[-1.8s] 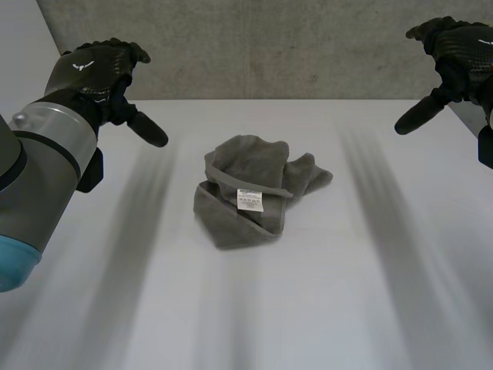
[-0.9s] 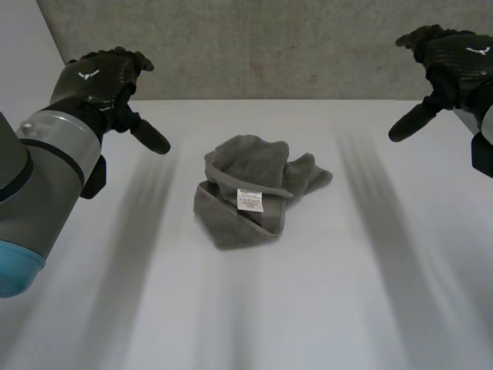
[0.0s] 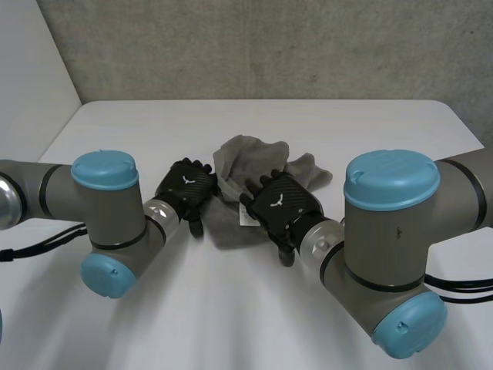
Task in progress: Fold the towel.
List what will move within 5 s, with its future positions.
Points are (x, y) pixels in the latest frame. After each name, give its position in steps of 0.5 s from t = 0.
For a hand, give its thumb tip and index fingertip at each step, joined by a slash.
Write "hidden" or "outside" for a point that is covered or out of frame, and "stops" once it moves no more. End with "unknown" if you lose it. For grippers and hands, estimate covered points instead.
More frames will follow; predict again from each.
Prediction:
gray towel: (257, 190) (257, 190) (258, 188) (247, 187) (232, 206) (236, 235) (235, 236) (244, 232) (254, 230) (253, 231) (269, 225)
left robot hand: (198, 234)/(215, 179) (197, 232)/(218, 180) (197, 223)/(219, 180) (189, 199)/(206, 166) (184, 221)/(203, 176) (194, 309)/(224, 236) (180, 311)/(209, 241) (185, 286)/(205, 237) (193, 297)/(216, 230) (190, 282)/(210, 220) (173, 269)/(187, 233)
right robot hand: (287, 263)/(243, 199) (274, 274)/(246, 209) (261, 257)/(245, 207) (286, 196)/(274, 178) (323, 197)/(305, 167) (302, 278)/(273, 202) (290, 271)/(277, 227) (321, 232)/(317, 215) (350, 223)/(347, 209) (351, 225)/(348, 211) (380, 207)/(377, 194)

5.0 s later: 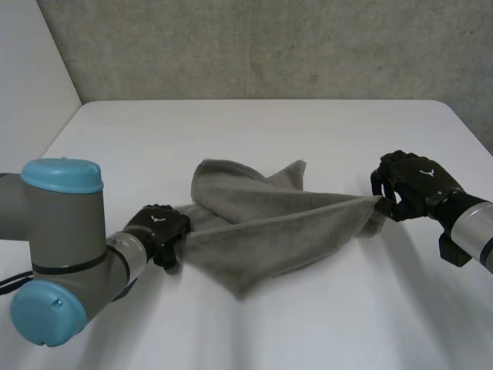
gray towel: (269, 225) (268, 205) (267, 185) (265, 172) (263, 186) (262, 193) (261, 202) stops
left robot hand: (173, 269)/(187, 233) (164, 245)/(176, 208) (154, 221)/(164, 183) (147, 209)/(156, 169) (152, 242)/(165, 196) (148, 259)/(159, 210) (147, 265)/(159, 220) (144, 259)/(157, 221) stops
right robot hand: (380, 207)/(377, 194) (377, 198)/(373, 183) (375, 190)/(369, 172) (374, 187)/(368, 168) (382, 205)/(377, 189) (393, 221)/(391, 200) (395, 259)/(392, 201) (380, 261)/(386, 207) (363, 260)/(376, 209) (354, 241)/(366, 211) (355, 237)/(363, 210)

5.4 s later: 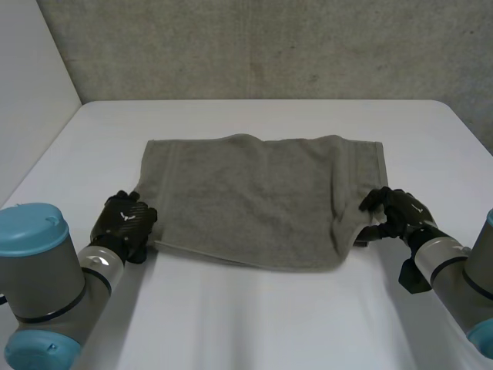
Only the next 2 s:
gray towel: (258, 203) (263, 201) (266, 154) (264, 83) (262, 82)
left robot hand: (141, 257)/(154, 221) (124, 225)/(130, 203) (107, 132)/(109, 118) (102, 49)/(104, 31) (110, 89)/(111, 69)
right robot hand: (357, 237)/(362, 208) (404, 208)/(402, 192) (431, 190)/(426, 182) outside (420, 96)/(408, 74)

